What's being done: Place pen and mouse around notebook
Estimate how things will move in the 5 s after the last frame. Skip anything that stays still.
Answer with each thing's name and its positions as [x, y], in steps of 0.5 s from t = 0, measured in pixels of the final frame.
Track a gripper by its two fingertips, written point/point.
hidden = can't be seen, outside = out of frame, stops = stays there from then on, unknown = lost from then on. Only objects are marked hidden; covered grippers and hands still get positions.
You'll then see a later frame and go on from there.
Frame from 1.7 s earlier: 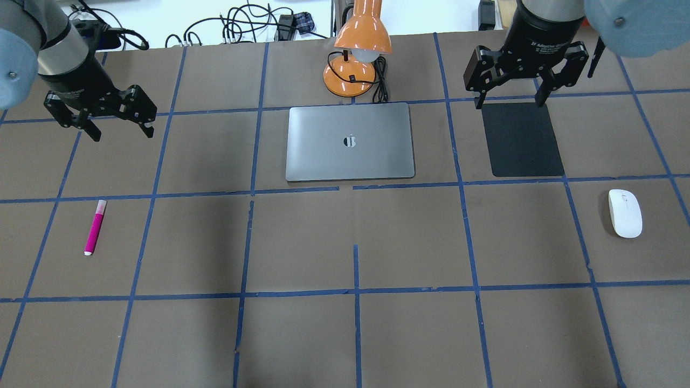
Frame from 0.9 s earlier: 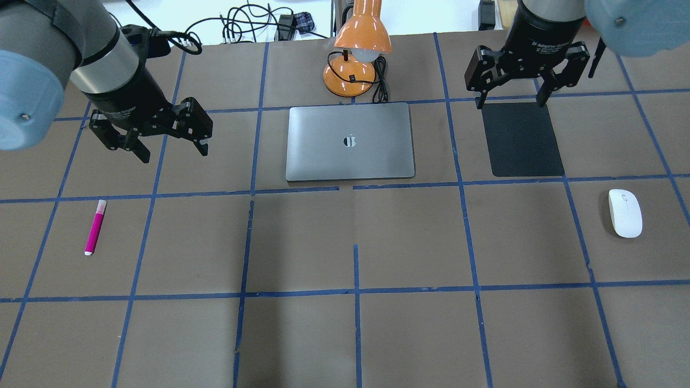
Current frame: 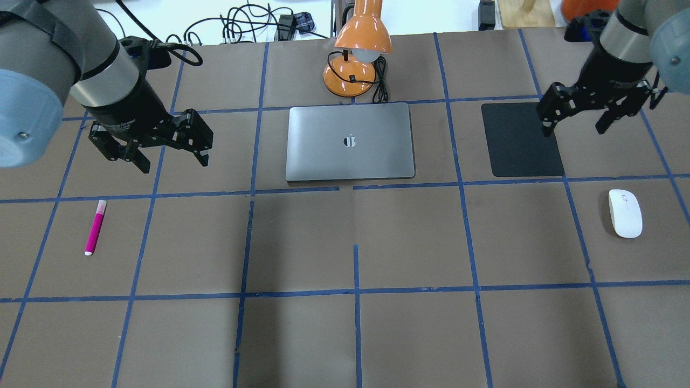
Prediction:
pink pen: [95, 227] [95, 227] [95, 227] [95, 227] [95, 227] [95, 227] [95, 227] [94, 227] [91, 226] [83, 217] [102, 196]
white computer mouse: [625, 213] [625, 213] [626, 213] [626, 213] [630, 213] [632, 194] [614, 157] [563, 139] [525, 129] [521, 133] [521, 133]
robot's left gripper: [152, 169]/[205, 162] [145, 172]/[197, 163] [104, 175]/[152, 164] [79, 192]/[122, 186] [66, 205]/[105, 204] [65, 217]/[101, 217] [77, 222]/[106, 222] [87, 225]/[104, 225] [91, 224]/[97, 224] [80, 213]/[86, 212] [97, 187]/[104, 185]
robot's right gripper: [545, 132]/[596, 130] [596, 175]/[640, 174] [605, 200]/[644, 196] [610, 212]/[650, 208] [616, 215]/[653, 212] [624, 204]/[651, 201] [599, 143]/[627, 137] [528, 117]/[553, 113] [512, 131]/[540, 128] [511, 119]/[550, 114] [495, 96]/[544, 85]

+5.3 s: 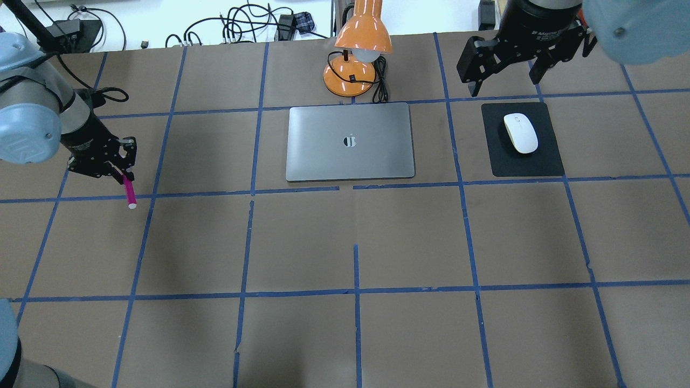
pink pen: [126, 181] [192, 176] [248, 181] [303, 187] [325, 193] [344, 210] [351, 220] stops
robot's left gripper: [123, 182]/[130, 179] [186, 176]/[192, 172] [250, 183]/[255, 179] [300, 188]/[303, 182] [330, 204]/[332, 198] [343, 217]/[344, 211] [348, 224]/[349, 219] [349, 225]/[350, 220] [346, 231]/[350, 215] [307, 216]/[328, 190] [254, 170]/[292, 152]
robot's right gripper: [474, 92]/[530, 81] [462, 98]/[518, 90] [474, 96]/[529, 90] [479, 98]/[535, 94] [480, 100]/[535, 97] stops

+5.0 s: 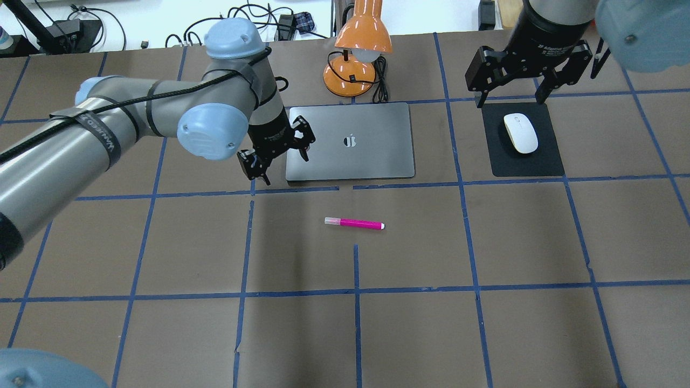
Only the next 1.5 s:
robot's left gripper: [254, 170]/[292, 152] [207, 150]/[251, 142] [162, 147]/[211, 140] [152, 150]/[203, 144]

